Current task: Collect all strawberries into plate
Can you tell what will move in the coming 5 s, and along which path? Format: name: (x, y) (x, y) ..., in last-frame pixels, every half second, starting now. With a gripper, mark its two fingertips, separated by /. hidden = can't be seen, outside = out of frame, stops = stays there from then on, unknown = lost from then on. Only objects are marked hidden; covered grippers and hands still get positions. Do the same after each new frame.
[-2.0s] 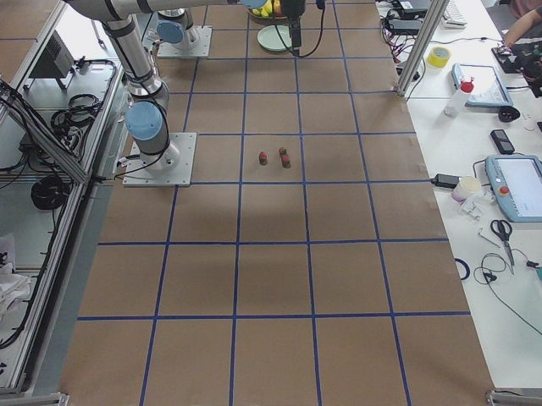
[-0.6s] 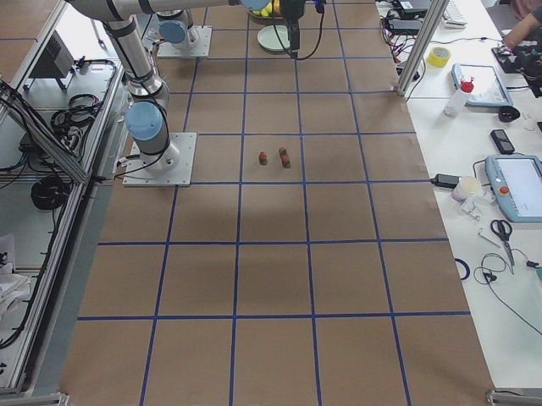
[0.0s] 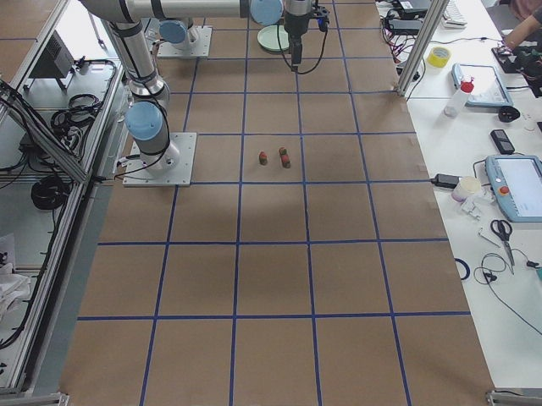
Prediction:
robot's right gripper: (292, 55)/(294, 71) (288, 78)/(288, 94) (283, 115)/(283, 132) (269, 145)/(273, 162) (260, 149)/(265, 165) (260, 155)/(262, 163) (266, 145)/(267, 152) (276, 111)/(276, 118) (283, 84)/(282, 90) (284, 78)/(284, 85) (284, 75)/(283, 88)

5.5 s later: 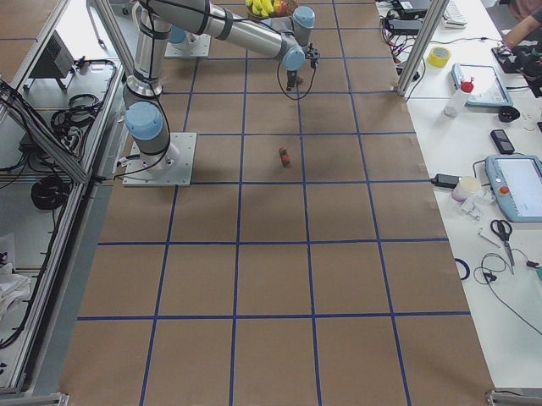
robot's left gripper: outside outside (302, 19)/(304, 27) (307, 52)/(306, 62) (304, 71)/(304, 80) (301, 76)/(301, 85) (300, 81)/(300, 84) (304, 61)/(304, 65) (295, 32)/(295, 36) (286, 30)/(286, 34) (285, 29)/(285, 35)
robot's right gripper: (289, 75)/(288, 90) (290, 97)/(292, 113) (284, 130)/(290, 148) (281, 147)/(294, 163) (278, 154)/(295, 164) (280, 156)/(292, 163) (282, 158)/(290, 163) (281, 151)/(288, 156) (277, 123)/(281, 130) (277, 93)/(277, 100) (279, 77)/(278, 83)

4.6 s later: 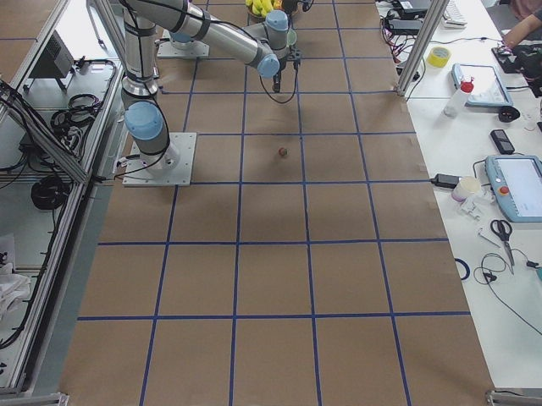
robot's left gripper: (286, 31)/(285, 34) (286, 27)/(286, 35) (291, 20)/(291, 31) (296, 23)/(297, 34) (291, 42)/(299, 52) (281, 62)/(292, 71) (276, 72)/(288, 81) (278, 77)/(284, 82) (280, 76)/(284, 80) (287, 61)/(290, 65) (290, 32)/(291, 35)
robot's right gripper: (277, 86)/(277, 93) (279, 77)/(278, 83) (278, 76)/(276, 87) (286, 75)/(285, 90) (286, 101)/(290, 116) (279, 129)/(289, 143) (275, 141)/(288, 153) (274, 145)/(286, 154) (276, 150)/(282, 154) (277, 144)/(282, 148) (282, 107)/(284, 113)

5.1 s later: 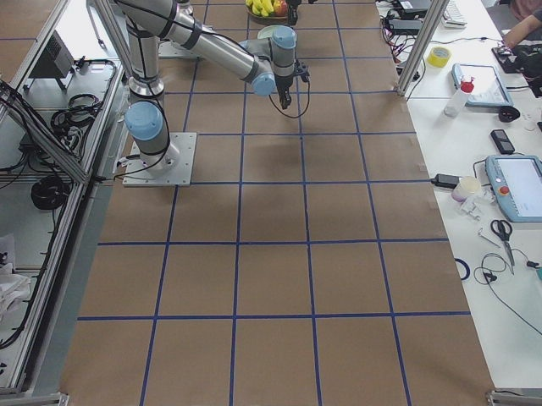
red strawberry: hidden hidden hidden hidden hidden hidden hidden hidden (289, 79) (290, 75) (291, 67)
robot's left gripper: (289, 30)/(290, 33) (284, 26)/(284, 30) (284, 22)/(284, 30) (291, 24)/(291, 32) (292, 29)/(293, 37) (291, 51)/(294, 58) (290, 69)/(293, 76) (288, 75)/(290, 82) (287, 77)/(290, 83) (288, 78)/(289, 83) (290, 71)/(291, 75)
robot's right gripper: (282, 103)/(284, 108) (281, 85)/(281, 91) (286, 77)/(286, 83) (284, 74)/(285, 86) (292, 78)/(294, 94) (294, 106)/(299, 122) (294, 91)/(298, 108) (295, 55)/(298, 72) (293, 39)/(296, 57) (295, 32)/(297, 48) (303, 36)/(307, 51)

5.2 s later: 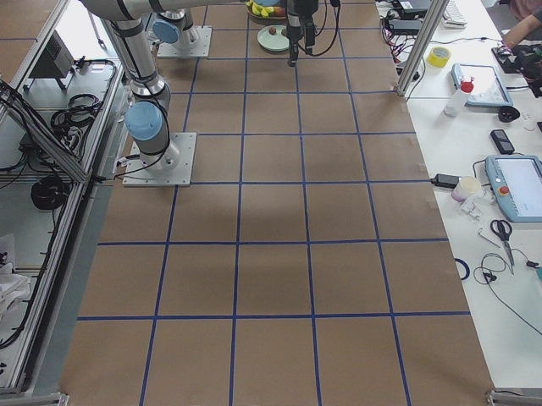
red strawberry: (291, 63) hidden hidden hidden (278, 37) stops
robot's left gripper: (291, 61)/(292, 65) (290, 32)/(290, 36) (284, 34)/(283, 38) (288, 26)/(287, 33) (300, 5)/(299, 15) outside outside outside stops
robot's right gripper: (305, 37)/(309, 53) (305, 38)/(309, 55) (304, 41)/(307, 58) (303, 40)/(307, 57) (302, 40)/(306, 57) (299, 44)/(303, 62) stops

